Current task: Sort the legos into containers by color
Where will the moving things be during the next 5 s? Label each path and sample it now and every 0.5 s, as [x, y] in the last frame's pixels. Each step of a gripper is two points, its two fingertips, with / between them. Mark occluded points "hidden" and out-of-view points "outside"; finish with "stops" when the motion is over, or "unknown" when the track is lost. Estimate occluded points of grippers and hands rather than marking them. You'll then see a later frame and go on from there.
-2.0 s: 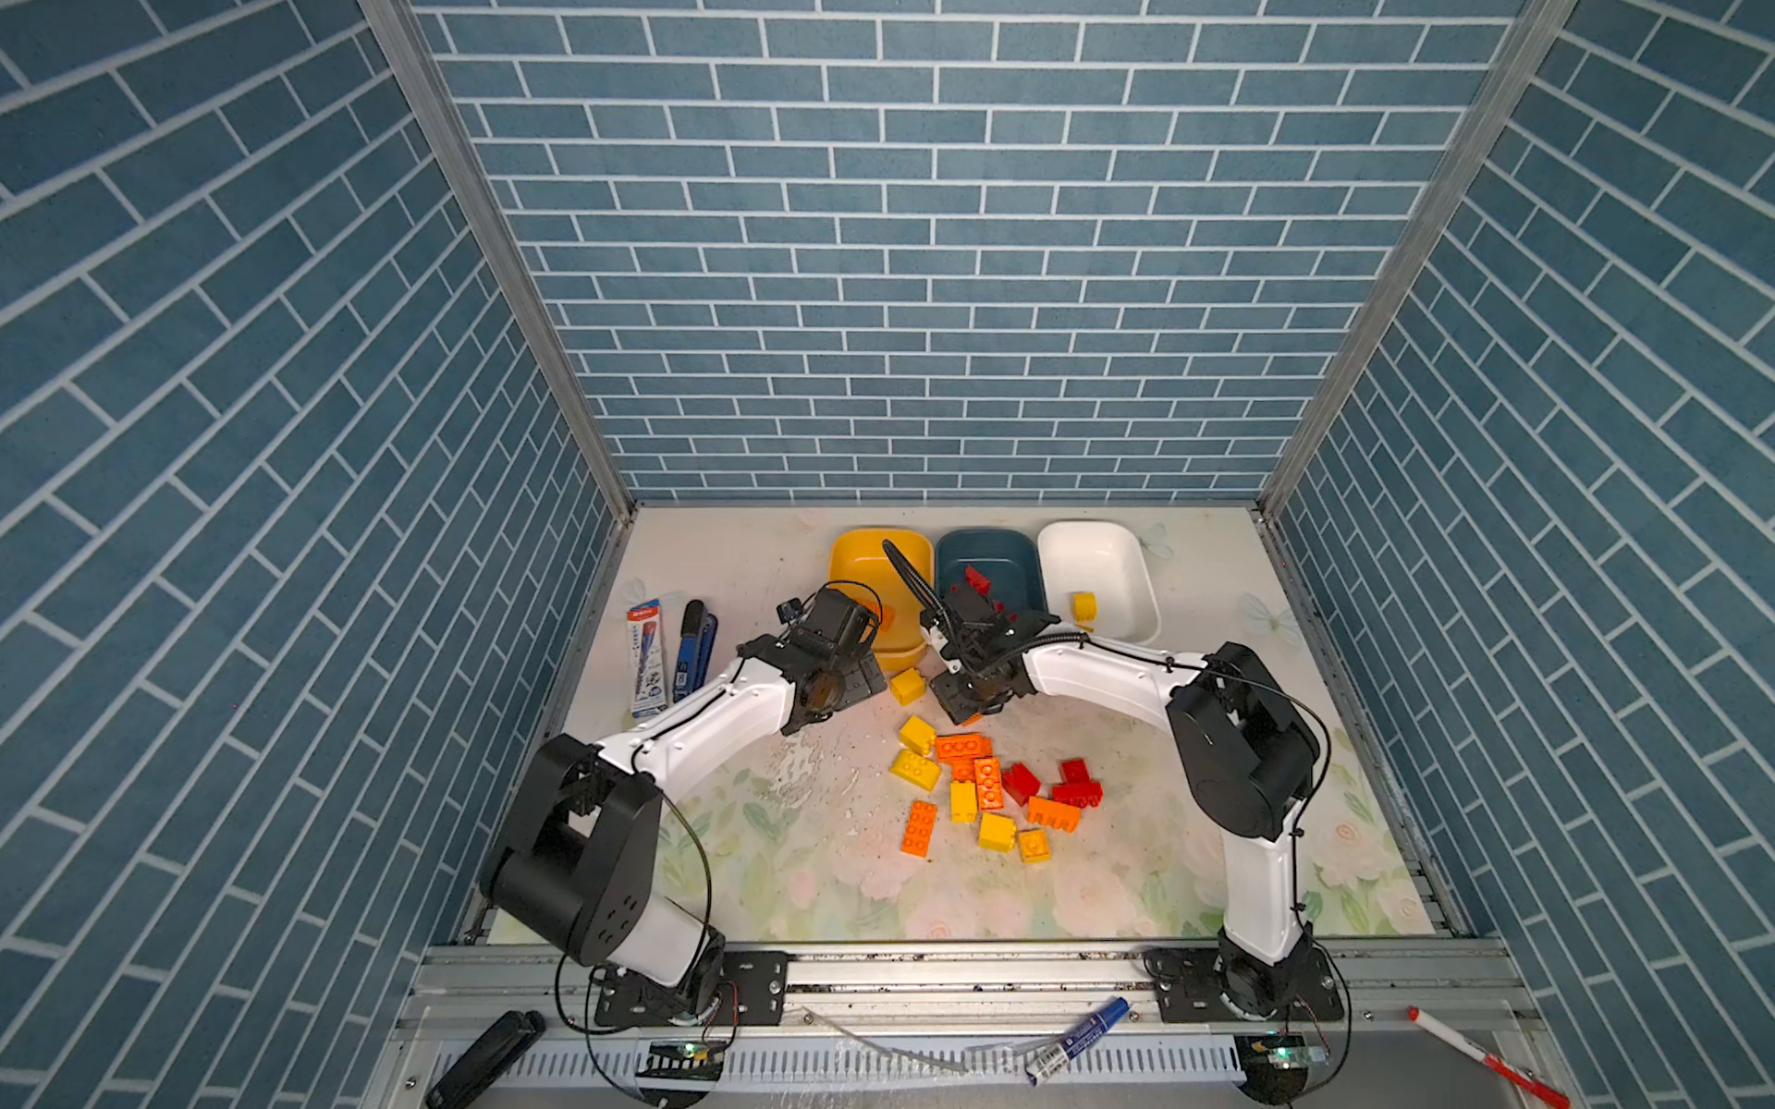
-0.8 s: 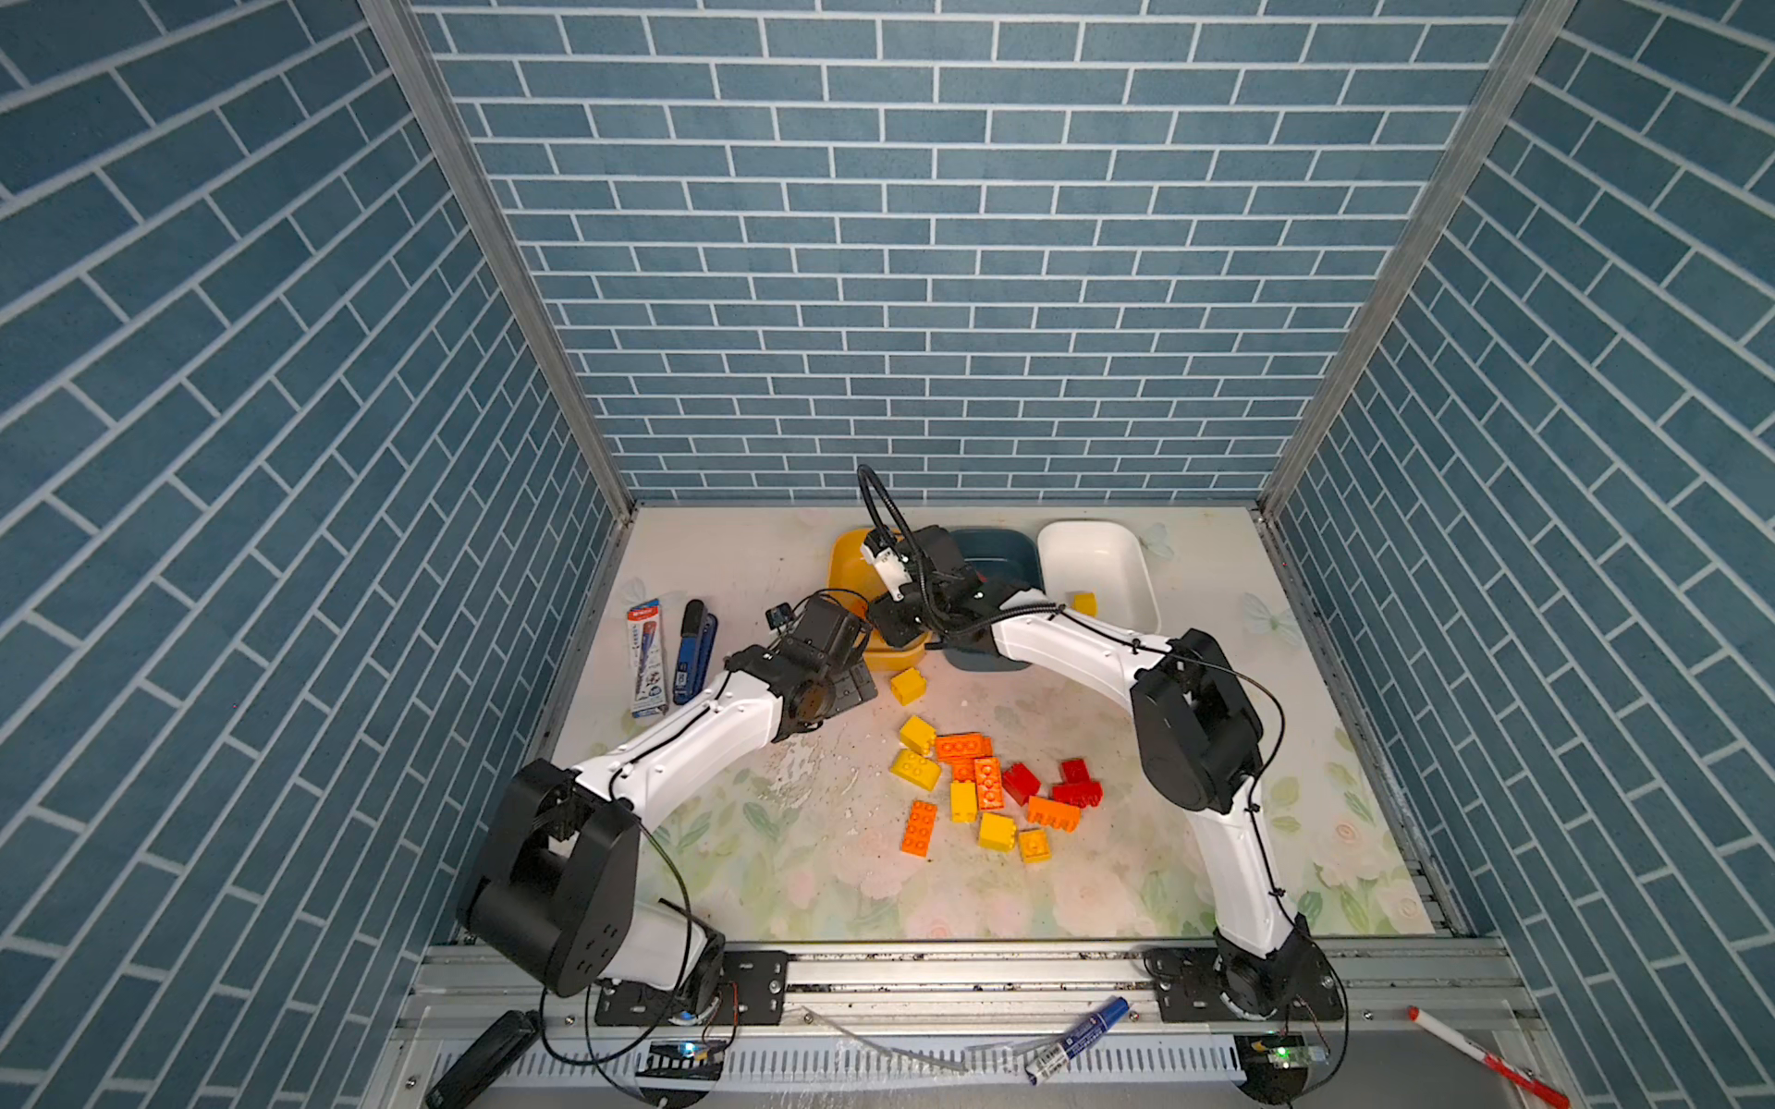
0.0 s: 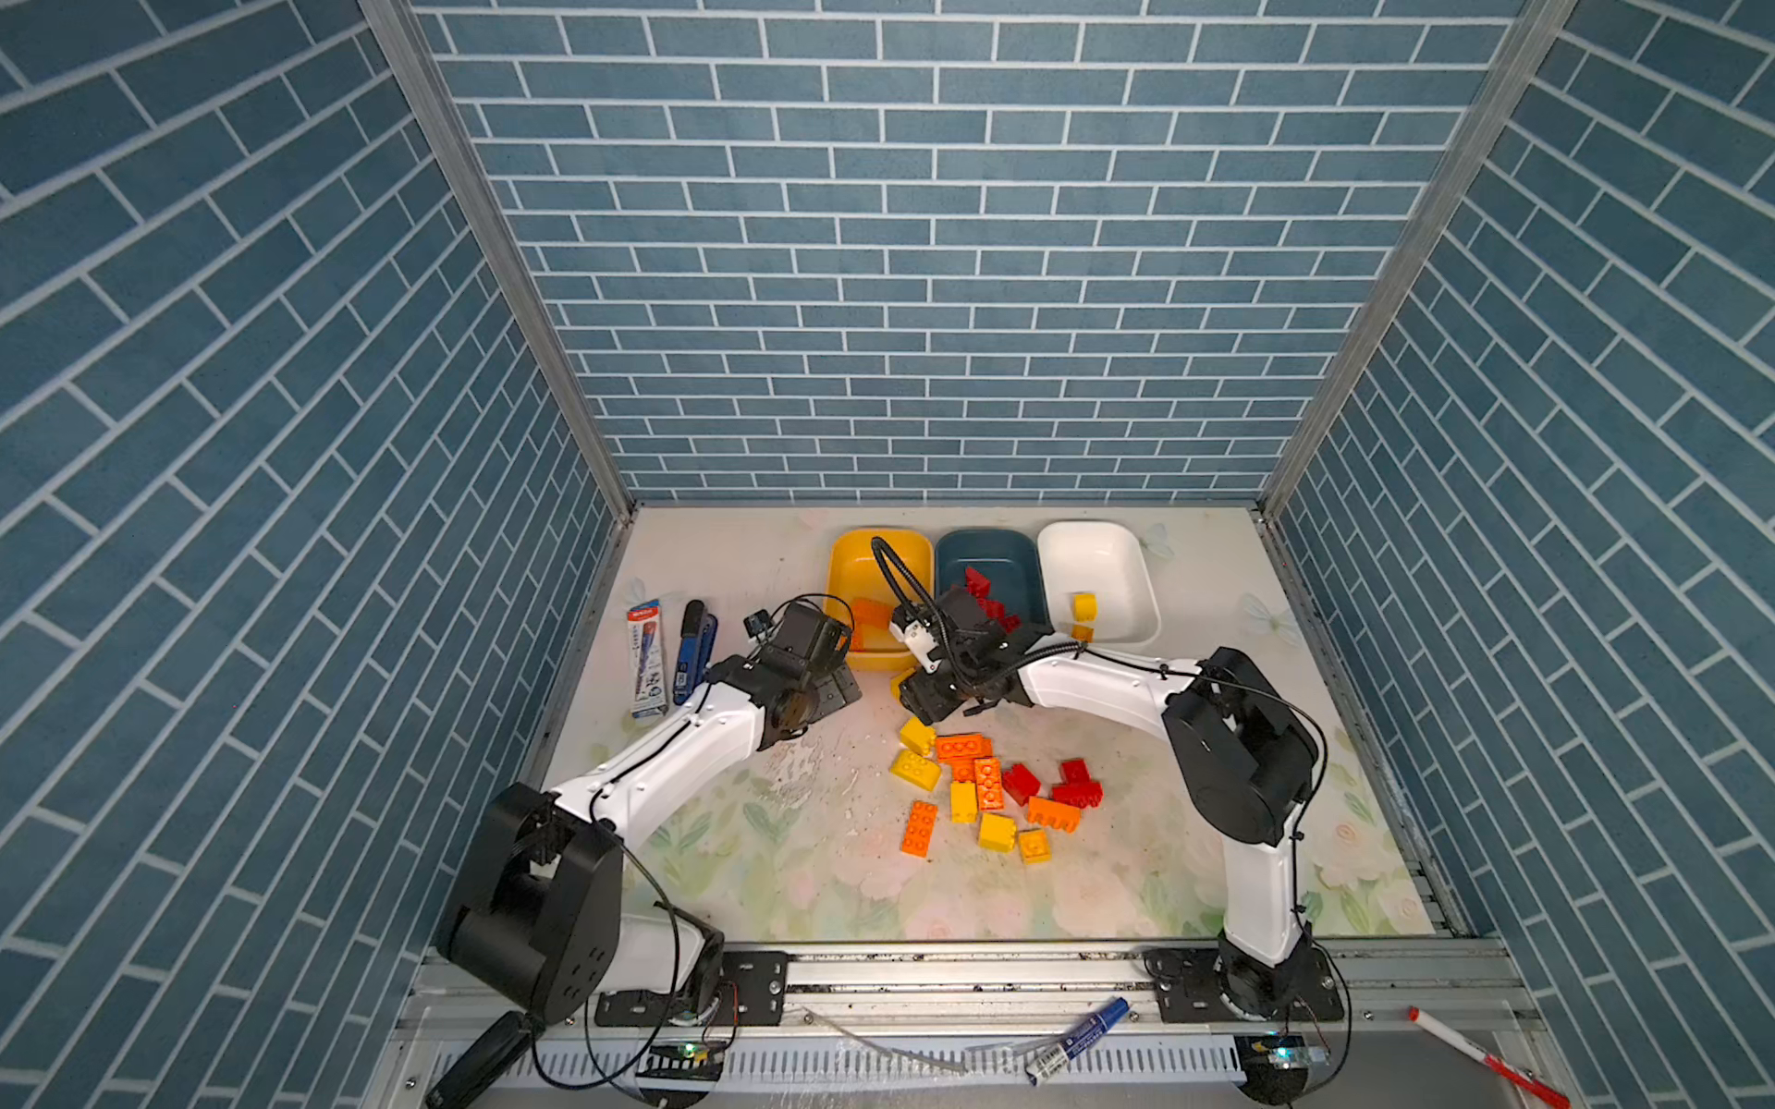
yellow lego brick: [907, 685] hidden hidden hidden [1072, 588] stops
robot's left gripper: [777, 717]/[839, 684] [777, 717]/[839, 684] [778, 718]/[840, 684] [815, 693]/[884, 678] [906, 671]/[970, 702] [930, 708]/[969, 756] [944, 723]/[967, 760] [956, 736]/[968, 758] [957, 714]/[970, 731] [918, 648]/[936, 657] [885, 593]/[905, 595]
robot's right gripper: [902, 703]/[935, 676] [892, 706]/[923, 683] [895, 698]/[917, 682] [941, 644]/[964, 628] [1075, 596]/[1102, 597] [1082, 578]/[1118, 582] [1078, 576]/[1139, 583] [1081, 587]/[1143, 595] [1085, 595]/[1148, 602] [1077, 625]/[1138, 633] [1070, 638]/[1129, 645]

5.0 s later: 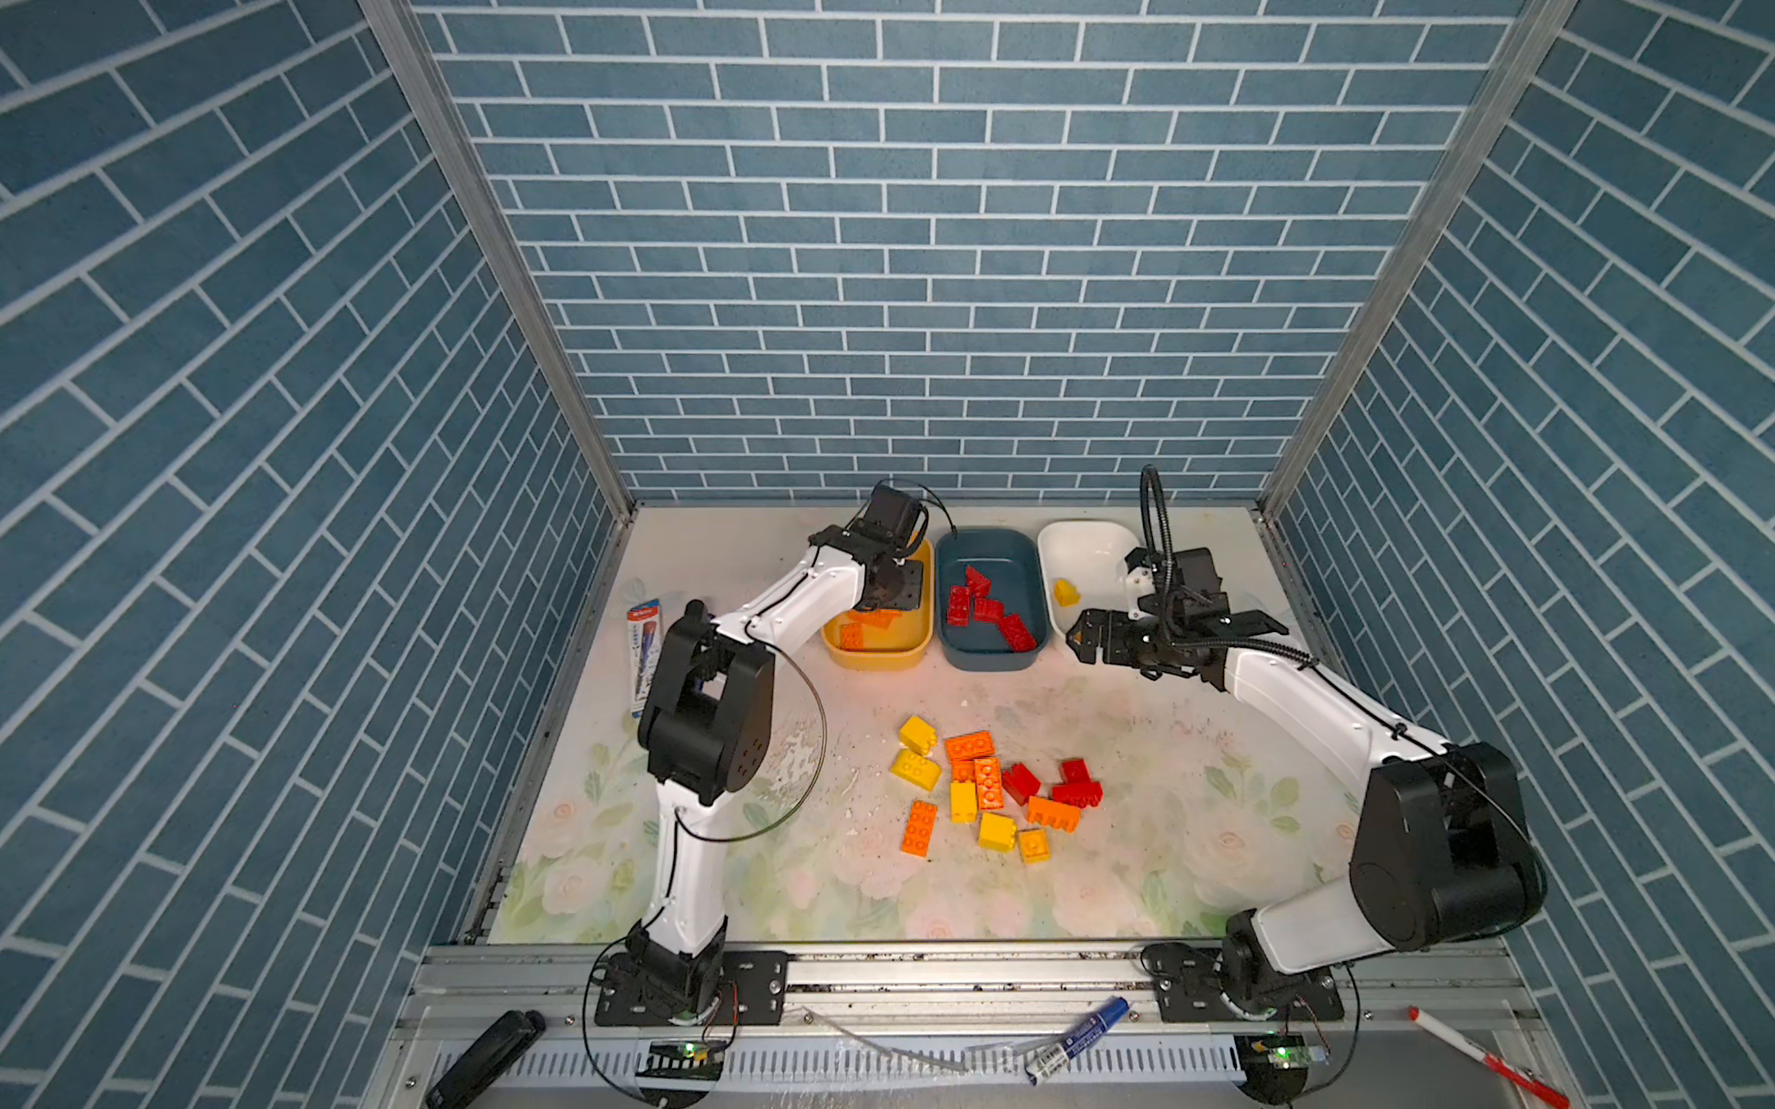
red lego brick: [1021, 782] [1021, 782] [1021, 782] [1021, 782] [1019, 777] [1020, 716] [1019, 622] [1009, 589] stops
robot's left gripper: [885, 591]/[905, 592] [864, 585]/[919, 580] [853, 585]/[916, 572] [844, 606]/[907, 592] [848, 611]/[910, 594] [862, 616]/[921, 596] [854, 613]/[913, 593] [854, 626]/[912, 607] [856, 637]/[914, 617] stops
robot's right gripper: [1068, 639]/[1126, 646] [1020, 703]/[1069, 696] [1021, 797]/[1055, 767] [1017, 801]/[1039, 776] [1018, 790]/[1033, 772] [1018, 738]/[1032, 722] [1025, 614]/[1044, 606] [991, 571]/[1023, 562] [997, 604]/[1055, 589] [997, 703]/[1057, 690] [972, 764]/[1021, 750]

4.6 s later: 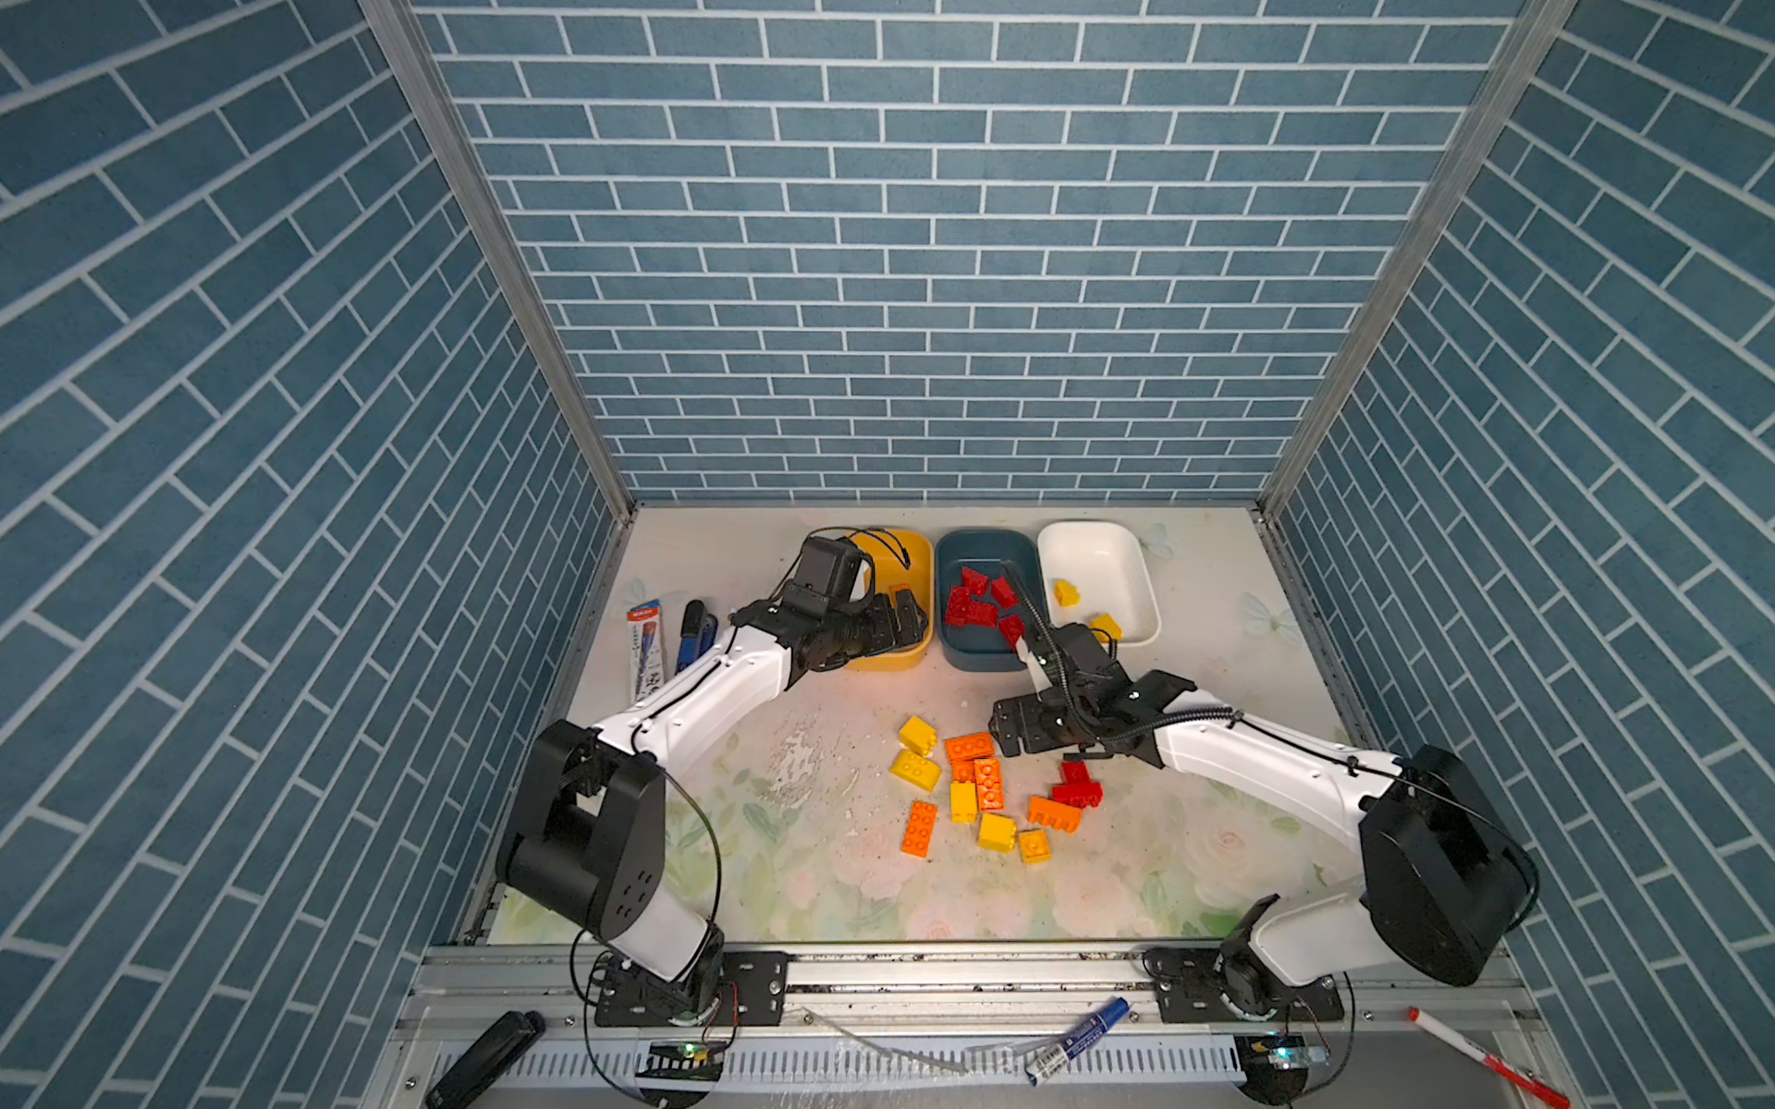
orange lego brick: [987, 785] [987, 785] [987, 782] [961, 717] [910, 637] [879, 591] [879, 588] [879, 588] hidden hidden [879, 588]
yellow lego brick: [918, 732] [918, 732] [918, 732] [918, 732] [918, 732] [918, 732] [918, 732] hidden hidden [1051, 599] hidden
robot's left gripper: [869, 639]/[927, 620] [869, 640]/[927, 622] [869, 639]/[927, 621] [846, 636]/[907, 614] [812, 692]/[875, 668] [800, 706]/[863, 678] [794, 707]/[857, 676] [793, 707]/[856, 676] [796, 705]/[858, 674] [859, 686]/[926, 677] [930, 699]/[992, 728]
robot's right gripper: [991, 727]/[1050, 715] [971, 773]/[1015, 759] [978, 780]/[1003, 771] [952, 713]/[972, 705] [900, 610]/[918, 605] [888, 631]/[927, 611] [911, 737]/[939, 706] [910, 747]/[931, 723] [918, 733]/[932, 717] [1034, 607]/[1054, 603] [1093, 584]/[1112, 588]

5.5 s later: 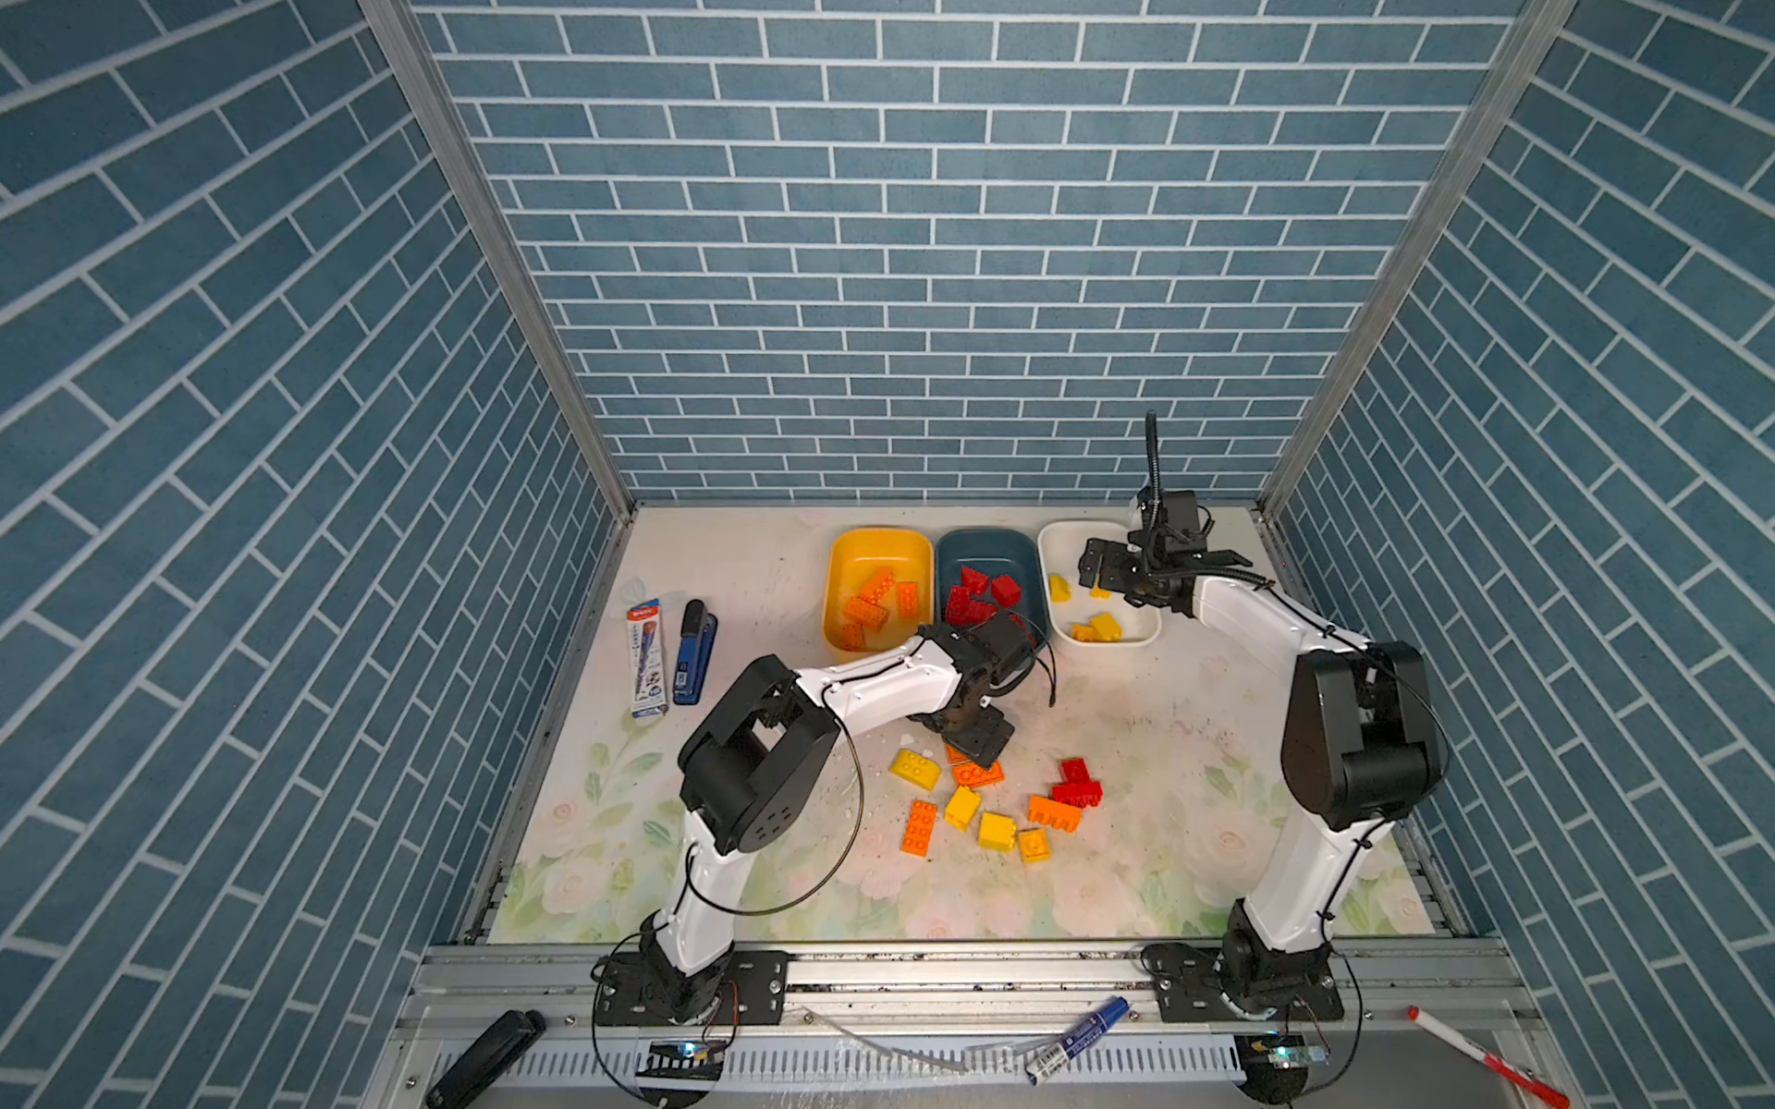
orange lego brick: [971, 746] [963, 744] [955, 743] hidden [879, 607] [890, 607] [893, 607] hidden hidden hidden hidden
robot's left gripper: [932, 720]/[985, 754] [918, 717]/[971, 744] [943, 732]/[970, 748] [950, 708]/[970, 719] [887, 603]/[908, 602] [869, 597]/[912, 587] [875, 588]/[931, 573] [860, 607]/[918, 590] [856, 611]/[915, 594] stops
robot's right gripper: [1082, 563]/[1141, 576] [1094, 568]/[1155, 580] [1097, 571]/[1159, 584] [1107, 584]/[1170, 597] [1106, 597]/[1170, 610] [1081, 610]/[1142, 615] [1000, 714]/[1043, 676] [1048, 762]/[1103, 737] [1057, 778]/[1094, 768] [1063, 748]/[1084, 743] [1013, 637]/[1033, 633]

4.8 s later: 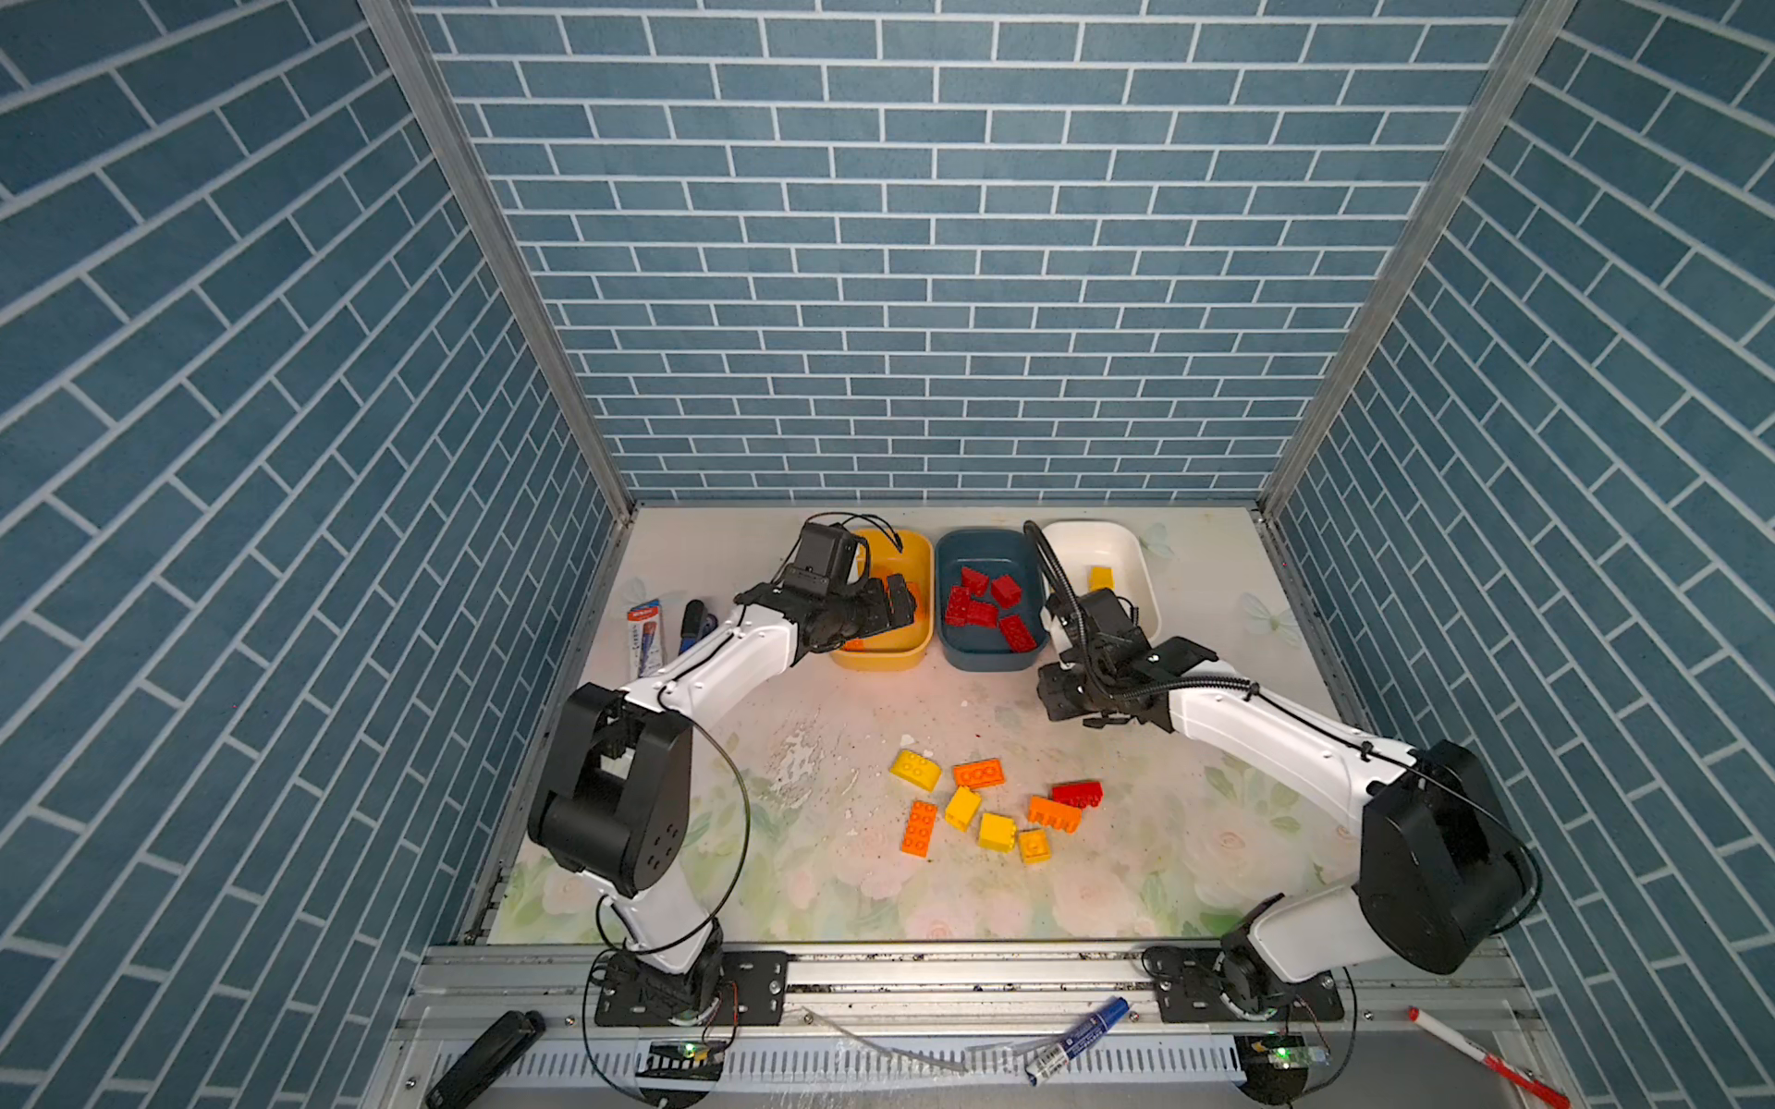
robot's left gripper: [856, 622]/[914, 603] [845, 625]/[904, 607] [839, 651]/[899, 635] [882, 677]/[946, 689] [945, 714]/[996, 756] [967, 745]/[998, 786] [970, 769]/[986, 797] [974, 766]/[987, 785] [963, 722]/[979, 738] [906, 631]/[926, 634] [875, 588]/[898, 583]
robot's right gripper: [1041, 692]/[1061, 687] [995, 597]/[1014, 591] [980, 577]/[1013, 568] [1008, 589]/[1072, 575] [1086, 635]/[1157, 641] [1117, 633]/[1189, 648] [1116, 633]/[1189, 648] [1101, 642]/[1171, 655] [1064, 651]/[1129, 654] stops

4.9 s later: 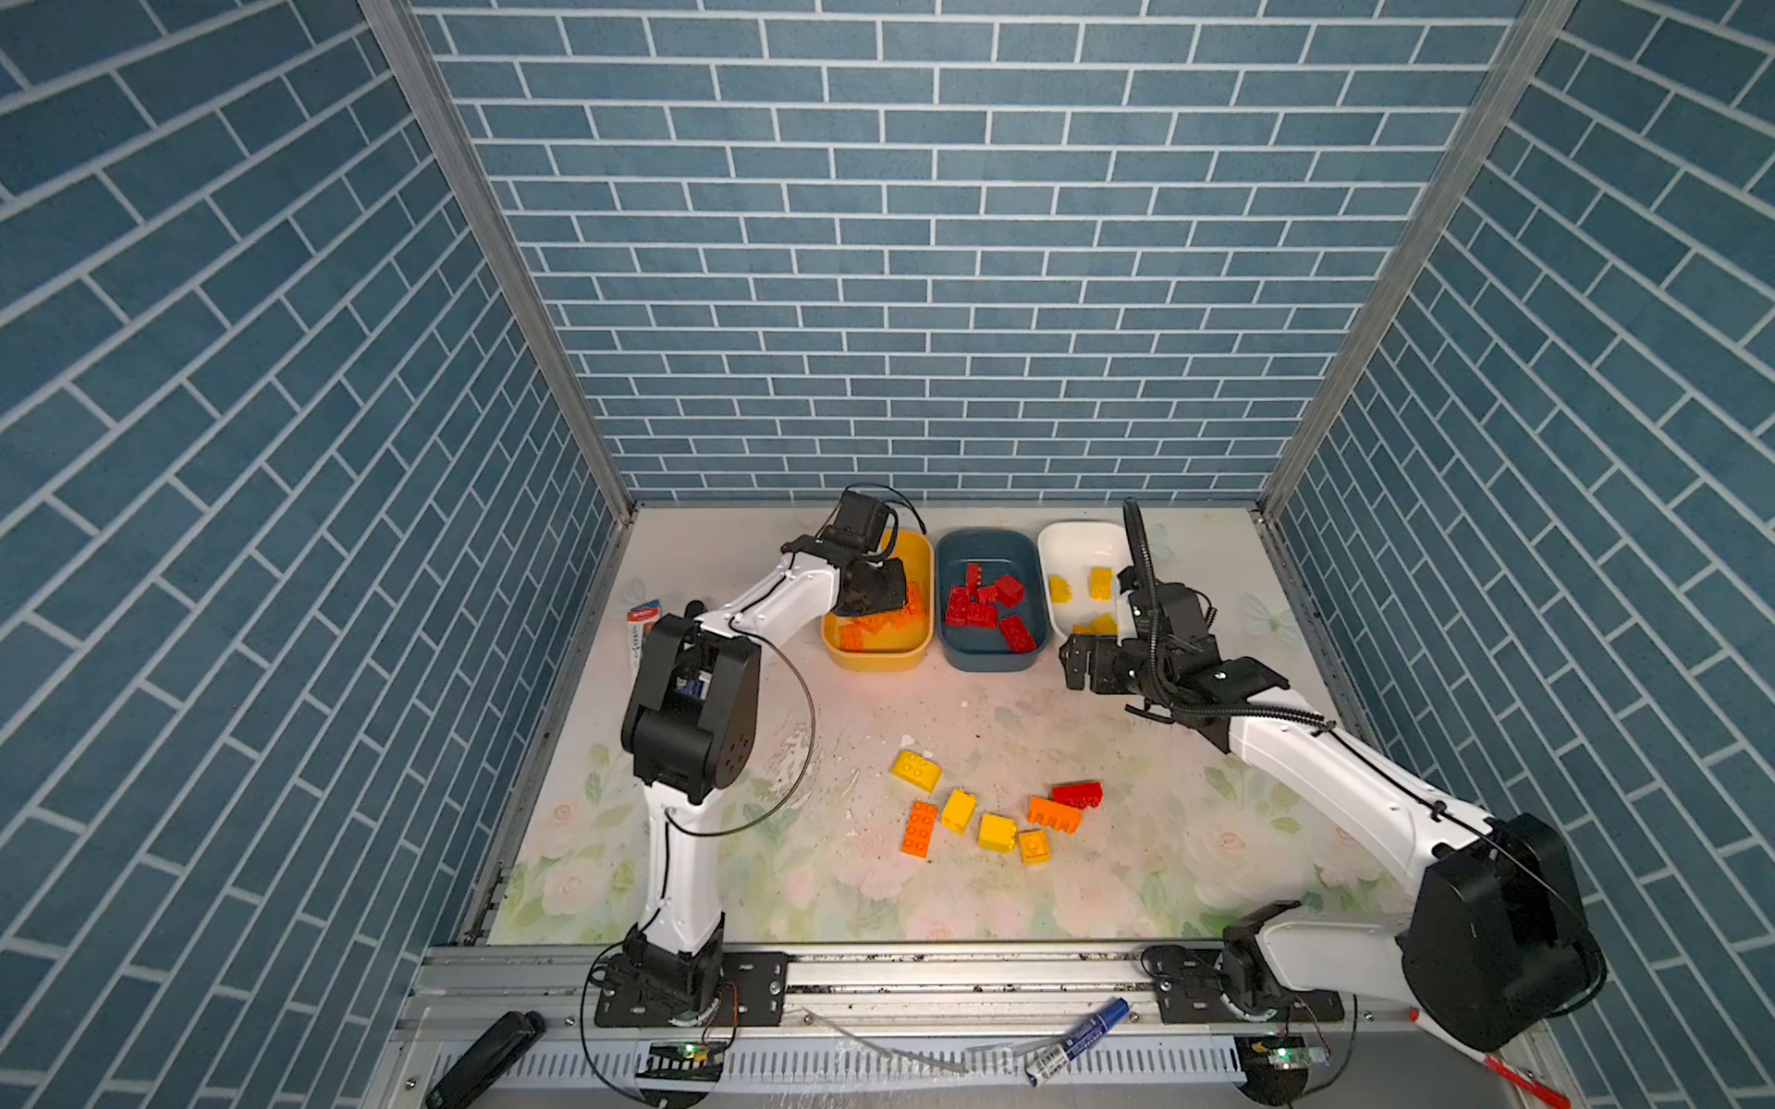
yellow lego brick: [996, 832] [996, 832] [996, 832] hidden hidden hidden [1043, 657] hidden hidden [1059, 562] [1059, 560]
robot's left gripper: [881, 598]/[900, 595] [860, 584]/[910, 569] [829, 610]/[890, 589] [817, 624]/[878, 601] [814, 628]/[874, 605] [813, 634]/[873, 610] [813, 651]/[873, 626] [832, 687]/[896, 665] [846, 746]/[916, 744] [883, 810]/[938, 824] [902, 824]/[936, 837]
robot's right gripper: [1062, 652]/[1128, 653] [1029, 678]/[1086, 671] [994, 779]/[1034, 751] [986, 865]/[1006, 812] [995, 863]/[1001, 826] [994, 848]/[998, 824] [1005, 735]/[1018, 717] [1066, 610]/[1086, 608] [1082, 554]/[1101, 554] [1075, 544]/[1114, 547] [1096, 542]/[1159, 549]

